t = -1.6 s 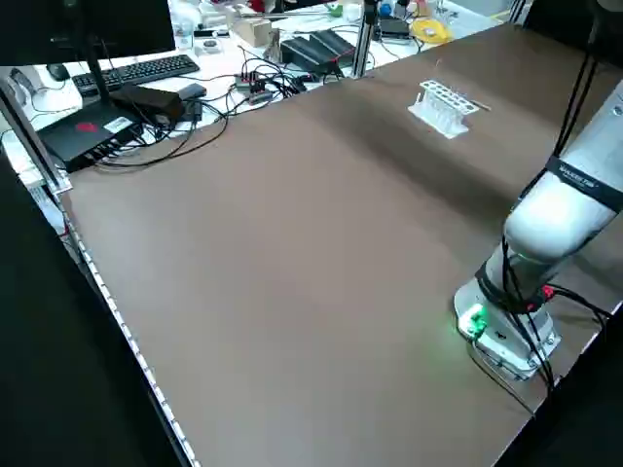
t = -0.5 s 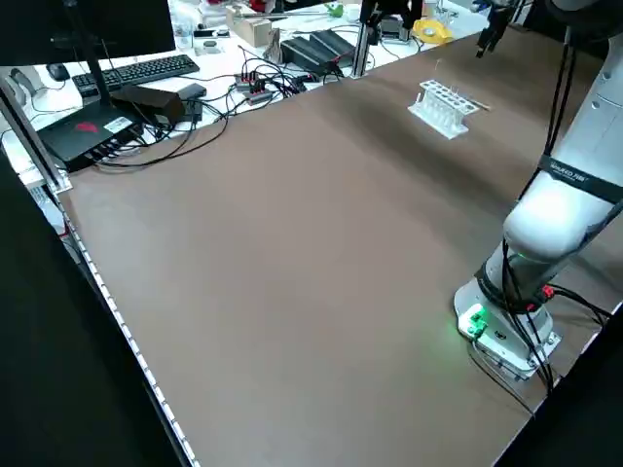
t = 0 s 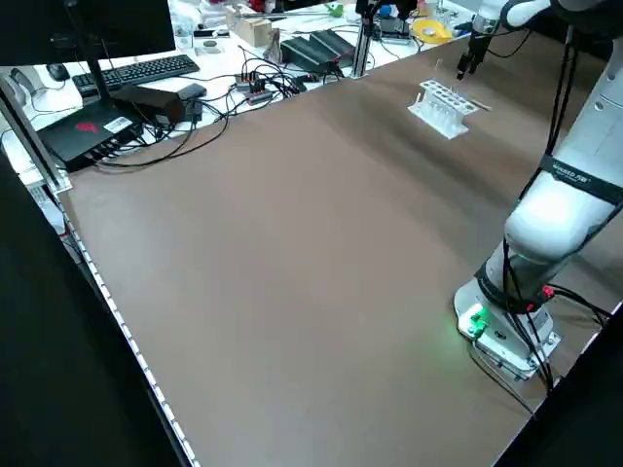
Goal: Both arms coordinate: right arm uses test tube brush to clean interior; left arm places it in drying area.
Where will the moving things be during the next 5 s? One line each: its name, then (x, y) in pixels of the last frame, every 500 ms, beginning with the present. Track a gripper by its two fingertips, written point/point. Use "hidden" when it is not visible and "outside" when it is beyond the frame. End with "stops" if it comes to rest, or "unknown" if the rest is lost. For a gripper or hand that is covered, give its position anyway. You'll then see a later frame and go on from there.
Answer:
test tube brush: (470, 99) (470, 99) (470, 99) (470, 99) (470, 99) (471, 99) (473, 98) (479, 93) (483, 80) (481, 74) (477, 69)
right gripper: (458, 80)/(471, 74) (456, 88)/(468, 83) (454, 95)/(465, 91) (456, 96)/(464, 93) (458, 96)/(463, 94) (459, 96)/(463, 94) (460, 94)/(464, 93) (464, 91)/(467, 90) (470, 79)/(473, 78) (470, 73)/(473, 72) (468, 68)/(471, 67)

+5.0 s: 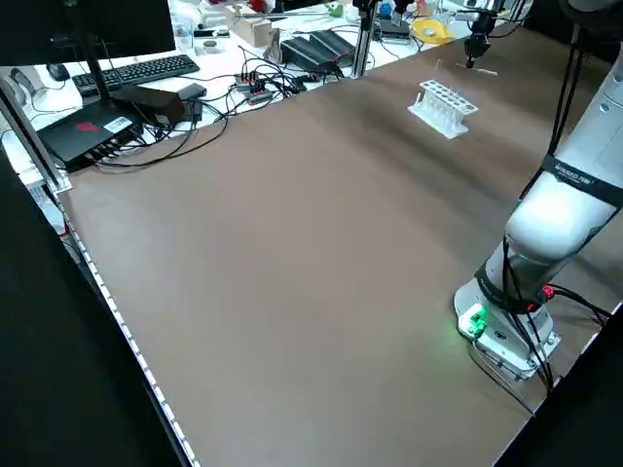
test tube brush: (477, 69) (467, 57) (460, 47) (456, 41) (453, 35) (451, 32) (450, 34) stops
right gripper: (468, 68)/(471, 67) (461, 52)/(464, 51) (456, 38)/(459, 37) (456, 30)/(459, 28) (455, 21)/(458, 19) (454, 18)/(457, 16) (454, 20)/(456, 18) stops

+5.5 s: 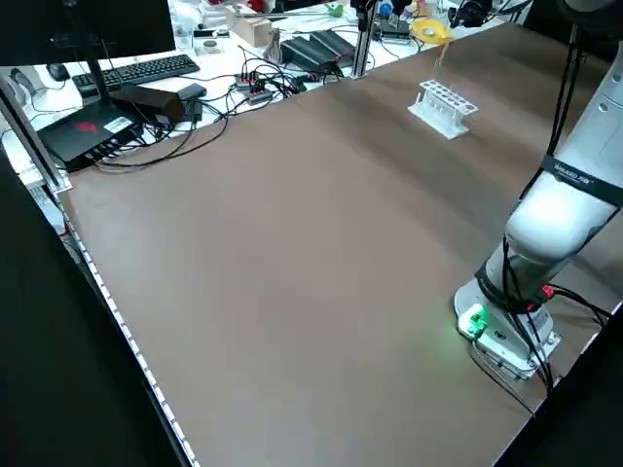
test tube brush: (448, 42) (448, 39) (448, 36) (449, 34) (449, 36) (449, 36) (449, 37) (448, 39) (447, 45) (446, 50) (444, 56)
right gripper: (451, 28)/(454, 26) (451, 24)/(454, 22) (452, 20)/(455, 18) (453, 17)/(456, 15) (453, 19)/(456, 17) (452, 21)/(455, 19) (452, 23)/(455, 21) (451, 25)/(454, 24) (450, 31)/(453, 29) (449, 37)/(452, 35) (447, 44)/(450, 42)

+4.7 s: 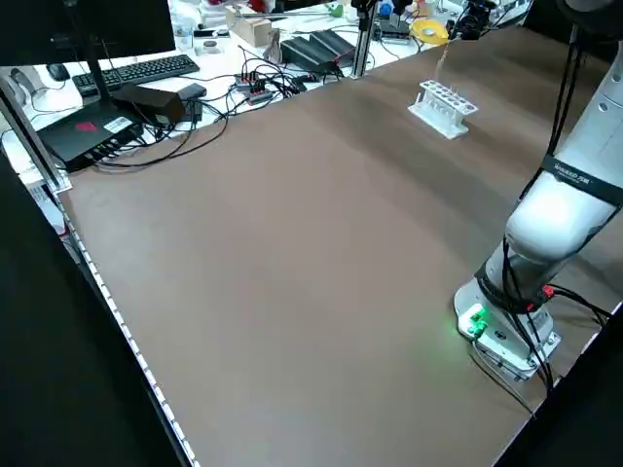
test tube brush: (445, 53) (443, 59) (440, 63) (438, 66) (438, 66) (438, 66) hidden hidden hidden hidden hidden
left gripper: (365, 32)/(394, 27) (367, 32)/(395, 27) (376, 38)/(409, 31) (385, 45)/(420, 37) (391, 53)/(425, 46) (398, 61)/(430, 54) (409, 69)/(439, 61) (419, 74)/(448, 64) (423, 74)/(452, 65) (428, 73)/(447, 67) (432, 73)/(442, 69)
right gripper: (449, 40)/(452, 38) (446, 47)/(449, 45) (445, 48)/(448, 42) (445, 49)/(448, 39) outside outside outside outside (458, 39)/(461, 37) (463, 41)/(467, 39) (467, 44)/(470, 43)

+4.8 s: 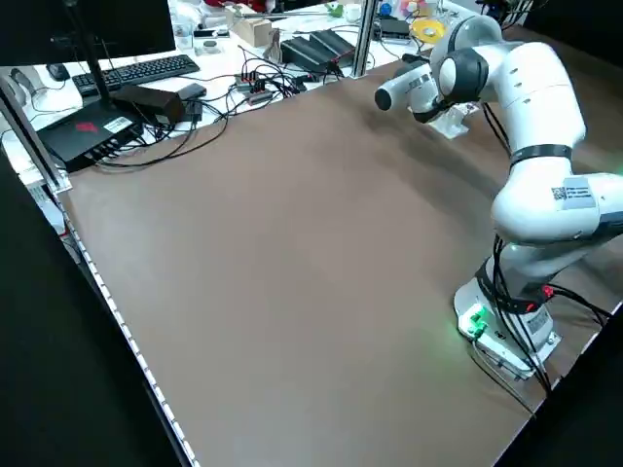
left gripper: (431, 73)/(443, 69) (432, 72)/(441, 70) (433, 72)/(439, 70) (434, 70)/(439, 68) (434, 68)/(440, 66) (436, 58)/(442, 56) (441, 39)/(447, 37) (435, 32)/(441, 31) (427, 28)/(433, 26) (420, 30)/(426, 28) (414, 37)/(420, 35)
right gripper: (467, 43)/(471, 41) (466, 47)/(470, 45) (464, 51)/(468, 49) (466, 53)/(469, 51) (467, 55)/(471, 53) (468, 62)/(472, 60) (471, 75)/(475, 73) (468, 82)/(473, 80) (464, 88)/(470, 86) (462, 91)/(469, 90) outside

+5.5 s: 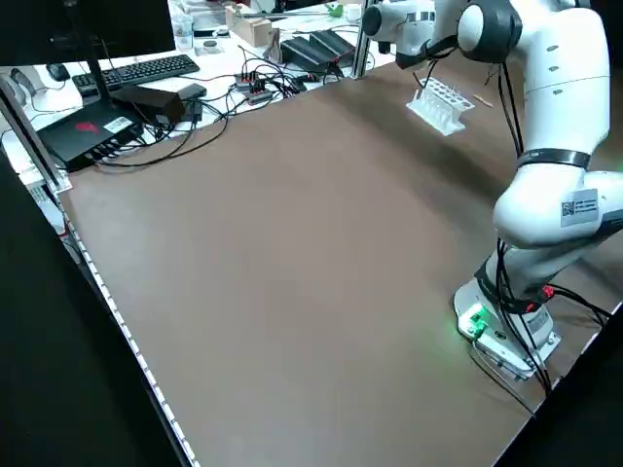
left gripper: (409, 44)/(415, 42) (408, 47)/(414, 45) (417, 50)/(422, 48) (426, 52)/(432, 50) (428, 59)/(434, 57) (428, 65)/(434, 63) (427, 71)/(433, 69) (427, 78)/(433, 76) (426, 83)/(434, 81) (423, 85)/(436, 81) (421, 87)/(438, 81)

